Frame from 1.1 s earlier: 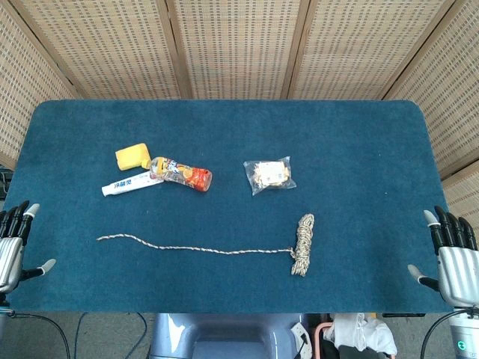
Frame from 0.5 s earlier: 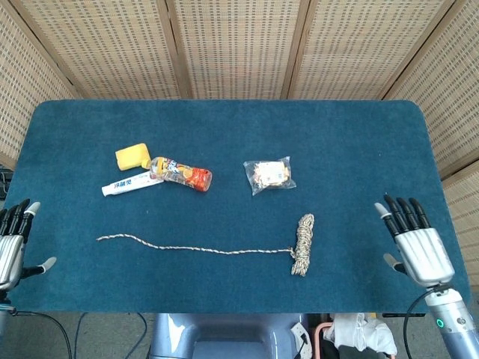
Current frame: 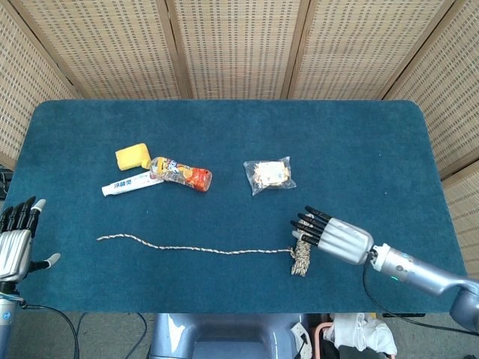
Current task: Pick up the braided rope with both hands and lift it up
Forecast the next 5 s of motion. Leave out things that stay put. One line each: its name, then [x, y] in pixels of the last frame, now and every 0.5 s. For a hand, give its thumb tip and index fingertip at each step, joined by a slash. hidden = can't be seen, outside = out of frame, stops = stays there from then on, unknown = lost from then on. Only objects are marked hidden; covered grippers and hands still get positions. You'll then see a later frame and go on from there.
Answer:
braided rope: [259, 247] [259, 247] [259, 248] [254, 247] [248, 244] [247, 246] [247, 246] [248, 246] [246, 242] [235, 220] [222, 195]
left robot hand: [58, 255]/[43, 200] [58, 252]/[43, 199] [58, 251]/[43, 198] [63, 249]/[52, 196] [89, 244]/[87, 203] [121, 241]/[125, 222] [132, 237]/[135, 228] [137, 237]/[139, 233] [135, 235]/[136, 231] [118, 221]/[120, 216] [109, 216]/[112, 212]
right robot hand: [312, 248]/[293, 233] [305, 248]/[286, 242] [305, 248]/[290, 243] [301, 244]/[290, 238] [293, 241]/[282, 233] [291, 243]/[280, 235] [292, 243]/[281, 237] [293, 244]/[281, 238] [292, 241]/[280, 233] [282, 220]/[269, 207] [257, 193]/[247, 174]

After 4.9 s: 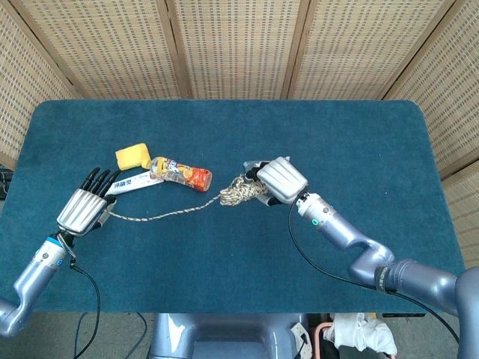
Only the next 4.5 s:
braided rope: [222, 197] [219, 183] [216, 186] [224, 192] [218, 191] [213, 184] [225, 156] [241, 153] [239, 159] [245, 168]
left robot hand: [107, 215]/[110, 210] [116, 222]/[120, 218] [151, 215]/[155, 211] [204, 193]/[207, 188] [222, 144]/[222, 138] [192, 124]/[192, 119] [168, 146]/[168, 141] [135, 183]/[137, 179] [130, 189]/[132, 185] [98, 212]/[87, 157]
right robot hand: [258, 196]/[248, 178] [254, 182]/[242, 160] [242, 185]/[232, 165] [234, 200]/[223, 180] [227, 206]/[217, 185] [224, 201]/[215, 178] [239, 175]/[234, 147] [257, 165]/[255, 138] [257, 171]/[254, 142] [257, 177]/[252, 150]

